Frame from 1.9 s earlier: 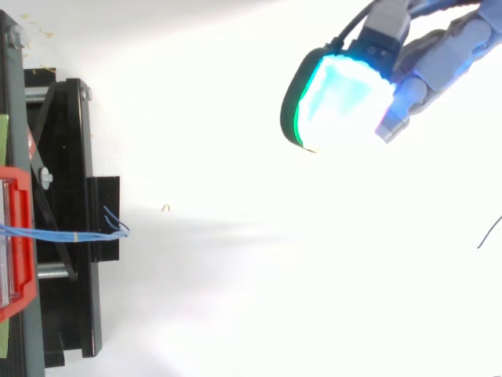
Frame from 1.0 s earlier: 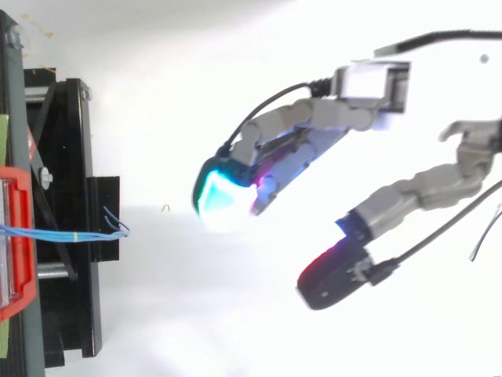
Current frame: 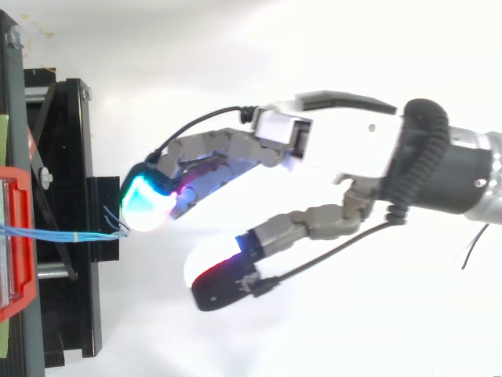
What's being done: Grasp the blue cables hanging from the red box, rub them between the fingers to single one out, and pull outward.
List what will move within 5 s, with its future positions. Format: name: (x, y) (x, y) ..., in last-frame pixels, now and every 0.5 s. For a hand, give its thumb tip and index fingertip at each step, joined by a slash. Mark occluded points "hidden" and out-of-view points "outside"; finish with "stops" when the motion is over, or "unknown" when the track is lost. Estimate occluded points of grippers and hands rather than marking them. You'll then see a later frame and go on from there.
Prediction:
blue cable bundle: (64, 235) (66, 241) (68, 247) (69, 251) (71, 244) (72, 236) (74, 229) (76, 221) (80, 212) (81, 193) (80, 189)
five-fingered robot hand: (189, 287)/(138, 229) (155, 305)/(112, 255) (121, 324)/(87, 282) (94, 334)/(68, 300) (94, 308)/(77, 290) (93, 286)/(84, 281) (89, 277)/(83, 274) (85, 269)/(81, 267) (94, 259)/(94, 253) (97, 234)/(101, 228) (87, 219)/(93, 215)

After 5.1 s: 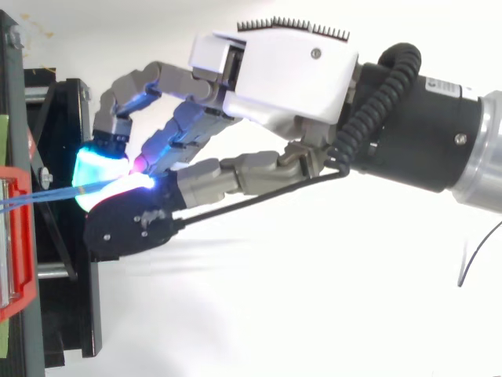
blue cable bundle: (79, 190) (78, 247) (77, 272) (76, 273) (78, 264) (78, 263) (76, 268) (80, 260) (90, 246) (95, 243) (96, 244)
five-fingered robot hand: (85, 218)/(92, 214) (84, 289)/(88, 283) (79, 320)/(82, 312) (72, 325)/(77, 315) (80, 310)/(85, 299) (76, 304)/(82, 297) (63, 305)/(72, 304) (75, 299)/(81, 295) (100, 298)/(107, 284) (96, 286)/(117, 283) (116, 302)/(118, 284)

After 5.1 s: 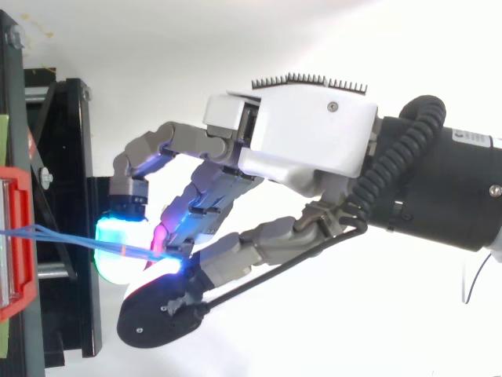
five-fingered robot hand: (122, 307)/(118, 284) (98, 285)/(117, 284) (83, 274)/(117, 284) (81, 278)/(116, 285) (79, 270)/(117, 285) (82, 275)/(118, 284) (81, 279)/(118, 286) (80, 280)/(118, 289) (79, 282)/(118, 291) (81, 281)/(120, 292) (87, 293)/(119, 293)

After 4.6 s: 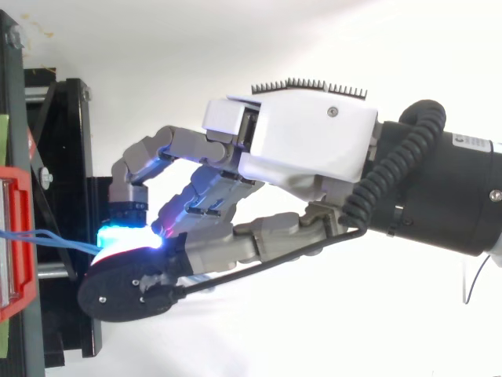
blue cable bundle: (98, 251) (97, 254) (96, 257) (95, 259) (94, 262) (96, 258) (96, 263) (94, 265) (96, 260) (96, 269) (97, 259)
five-fingered robot hand: (82, 281)/(120, 292) (88, 296)/(119, 293) (95, 310)/(118, 294) (106, 318)/(119, 296) (118, 323)/(120, 297) (78, 289)/(119, 297) (84, 299)/(119, 298) (107, 329)/(119, 298) (78, 294)/(119, 298) (102, 323)/(122, 298) (79, 302)/(121, 299)

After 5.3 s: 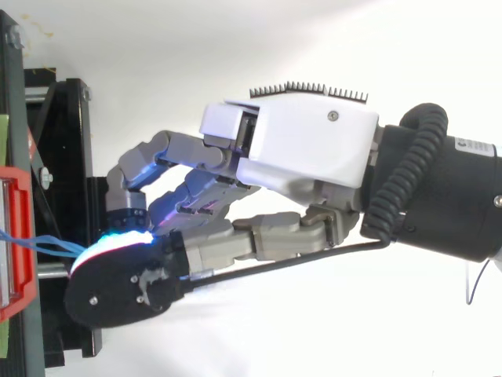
blue cable bundle: (97, 257) (105, 265) (96, 271) (95, 271) (95, 272) (94, 272) (95, 275) (94, 281) stops
five-fingered robot hand: (69, 280)/(122, 300) (67, 256)/(125, 301) (78, 295)/(122, 301) (78, 299)/(120, 301) (79, 304)/(118, 302) (80, 306)/(117, 302) (86, 306)/(120, 302) (99, 317)/(118, 302) (112, 321)/(117, 301) (111, 320)/(117, 301) (90, 310)/(116, 301)

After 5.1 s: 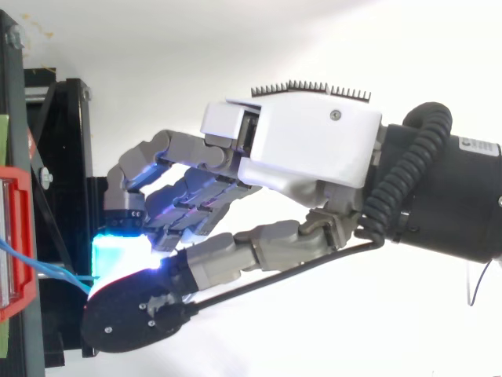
blue cable bundle: (93, 283) (93, 282) (99, 269) (107, 239) (107, 227) (101, 252) (105, 278) (106, 284) stops
five-fingered robot hand: (85, 308)/(116, 301) (81, 302)/(115, 301) (110, 291)/(140, 289) (168, 256)/(195, 248) (198, 248)/(223, 237) (182, 299)/(200, 291) (175, 348)/(190, 340) (173, 357)/(188, 350) stops

